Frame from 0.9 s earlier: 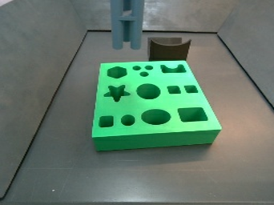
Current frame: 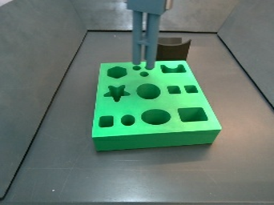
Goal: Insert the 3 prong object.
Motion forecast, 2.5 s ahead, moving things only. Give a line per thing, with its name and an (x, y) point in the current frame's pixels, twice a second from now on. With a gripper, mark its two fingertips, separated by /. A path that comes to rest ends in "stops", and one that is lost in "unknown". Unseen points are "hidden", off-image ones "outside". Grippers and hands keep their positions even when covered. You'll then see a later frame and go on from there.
blue three-prong peg: (145, 27) (144, 30) (143, 34) (144, 35) (146, 36) (146, 38)
robot gripper: (168, 9)/(128, 3) (162, 19)/(131, 10) (156, 29)/(134, 17) (157, 30)/(136, 18) (157, 31)/(138, 19) (159, 37)/(139, 24)

